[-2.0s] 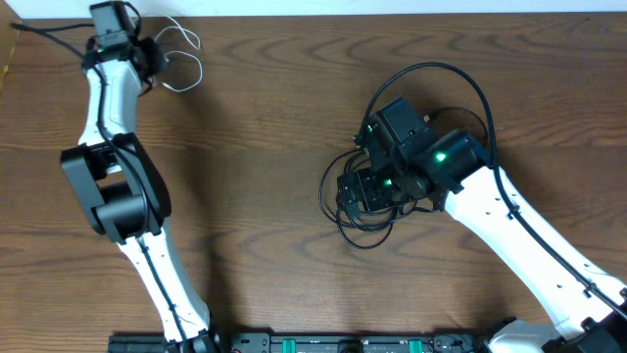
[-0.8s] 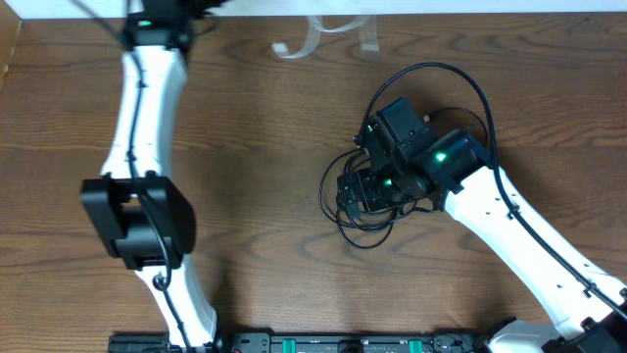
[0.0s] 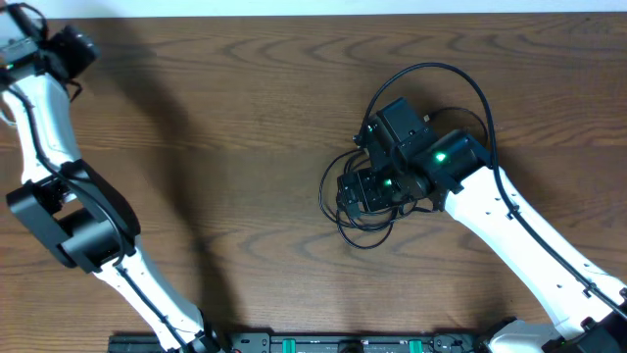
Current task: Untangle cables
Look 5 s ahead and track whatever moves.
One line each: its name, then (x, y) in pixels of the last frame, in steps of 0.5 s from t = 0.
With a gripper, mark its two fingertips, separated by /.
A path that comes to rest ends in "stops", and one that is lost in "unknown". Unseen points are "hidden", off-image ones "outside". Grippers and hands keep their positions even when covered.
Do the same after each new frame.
long black cable: (389, 182) (389, 182) (389, 182) (389, 182) (389, 182) (389, 182) (389, 182) (389, 182) (389, 174) (370, 171) (336, 181)
left gripper: (78, 31)/(96, 52) (145, 24)/(165, 54) (228, 63)/(240, 97) (269, 108)/(275, 149) (321, 136)/(318, 179) (334, 150)/(333, 187) (333, 162)/(333, 186) (332, 174)/(331, 183) (338, 151)/(338, 159) (338, 124)/(338, 130) (285, 125)/(286, 132)
right gripper: (341, 179)/(351, 216) (341, 179)/(351, 216) (339, 179)/(347, 216) (387, 153)/(384, 188) (473, 133)/(456, 167) (490, 130)/(471, 165) stops

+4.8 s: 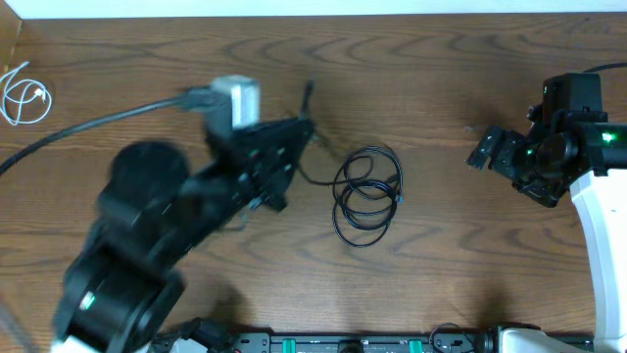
long black cable: (349, 177) (317, 185) (285, 193) (259, 203) (249, 211) (249, 211) (249, 211) (249, 211) (249, 211) (249, 211) (253, 202)
left gripper: (311, 123)/(312, 129) (246, 129)/(248, 135) (182, 135)/(184, 142) (160, 135)/(173, 151) (214, 148)/(208, 186) (272, 177)/(215, 221) (295, 177)/(240, 214) (297, 177)/(247, 209) (299, 177)/(254, 203) (297, 178)/(259, 201) (283, 162)/(258, 182)

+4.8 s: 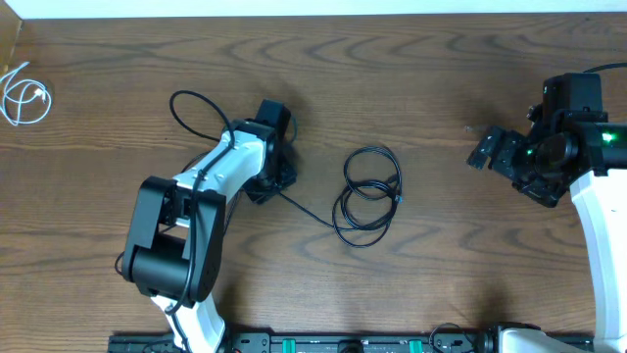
long black cable: (249, 211) (259, 189) (268, 167) (256, 157) (217, 169) (182, 201) (186, 213) (188, 216) (188, 217) (188, 218) (194, 220)
short coiled black cable: (371, 190) (345, 182) (318, 174) (316, 172) (311, 175) (300, 181) (295, 183) (295, 183) (295, 183) (295, 183) (303, 189)
left gripper: (292, 179)/(261, 202) (268, 137)/(254, 151) (245, 94)/(248, 100) (225, 73)/(231, 78) (109, 88)/(116, 92) (36, 125)/(43, 129) (90, 137)/(97, 140) (102, 146)/(109, 149) (104, 147)/(111, 150) (105, 150)/(112, 153) (114, 145)/(120, 149)
right gripper: (490, 130)/(471, 165) (490, 130)/(471, 165) (490, 130)/(471, 165) (490, 130)/(471, 165) (490, 130)/(471, 165) (490, 130)/(471, 165) (468, 131)/(449, 161) (422, 142)/(393, 157) (386, 165)/(336, 164) (346, 178)/(308, 182) (335, 186)/(327, 186)

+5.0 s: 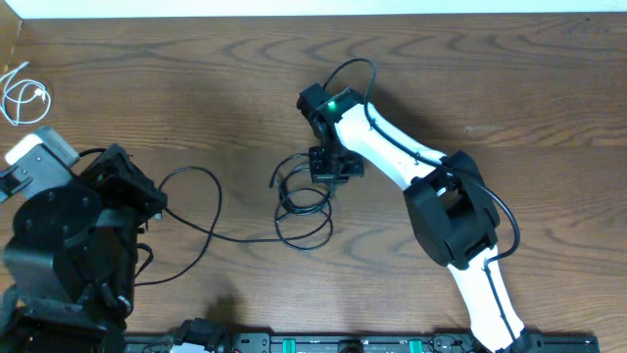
long black cable: (194, 220) (247, 202) (281, 196) (286, 207) (291, 219) (291, 233) (289, 242) stops
short coiled black cable: (303, 189) (431, 141) (515, 123) (532, 149) (550, 176) (536, 223) (510, 254) stops
left gripper: (114, 145)/(120, 149) (119, 155)/(124, 159) (117, 166)/(123, 171) (106, 180)/(111, 185) (95, 195)/(99, 200) (90, 203)/(94, 209) (102, 186)/(106, 191) (117, 155)/(122, 160) (124, 143)/(129, 148) stops
right gripper: (335, 186)/(327, 186) (445, 126)/(437, 125) (525, 101)/(517, 97) (561, 130)/(551, 119) (596, 158)/(584, 142) (615, 177)/(598, 151) (565, 182)/(534, 158) (486, 186)/(437, 176) (459, 202)/(400, 197) (464, 219)/(411, 206) (433, 246)/(391, 234)

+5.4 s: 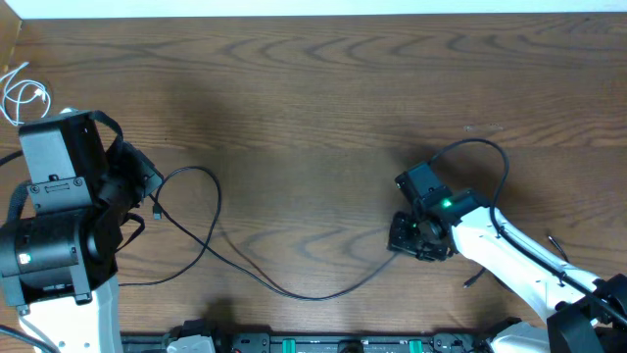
long black cable: (289, 245) (274, 233) (267, 211) (273, 220) (274, 221) (277, 221) (278, 220) (273, 205) (278, 194) (253, 193) (234, 190)
short coiled black cable: (506, 255) (460, 243) (435, 181) (490, 200) (498, 203) (513, 199) (516, 198) (471, 167) (444, 146) stops
left gripper: (124, 143)/(129, 148) (124, 143)/(129, 148) (125, 144)/(130, 149) (125, 144)/(130, 149) (125, 144)/(130, 149) (125, 144)/(130, 149) (125, 144)/(130, 149) (125, 144)/(130, 149) (125, 144)/(130, 149) (127, 144)/(132, 149) (134, 131)/(139, 136)
right gripper: (401, 251)/(393, 247) (401, 217)/(392, 213) (461, 179)/(446, 172) (488, 179)/(455, 162) (450, 188)/(408, 176) (421, 207)/(376, 195) (398, 201)/(382, 197) (449, 157)/(444, 152) (510, 126)/(508, 119) (433, 115)/(432, 91) (387, 116)/(383, 91)

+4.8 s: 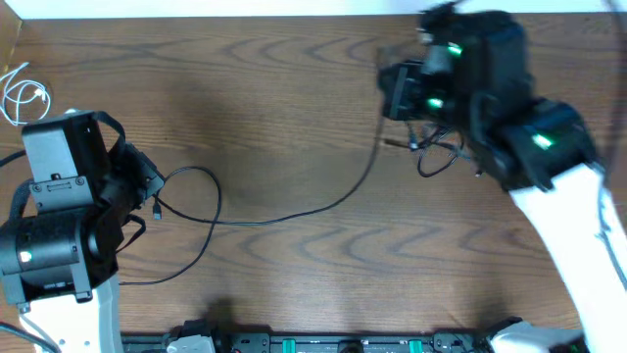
long black cable: (238, 192) (228, 186) (218, 180) (205, 132) (200, 108) (195, 127) (192, 127) stops
left gripper: (127, 144)/(132, 149) (143, 112)/(149, 117) (160, 80)/(165, 85) outside outside (77, 12)/(97, 32) (63, 63)/(74, 82) (48, 114)/(52, 132) (54, 138)/(50, 156) (65, 154)/(54, 173) (66, 158)/(59, 169)
right gripper: (386, 116)/(382, 75) (387, 118)/(384, 116) (389, 120)/(385, 157) (388, 128)/(388, 170) (386, 134)/(389, 176) (383, 136)/(387, 179) (372, 144)/(378, 185) (362, 151)/(369, 192) stops

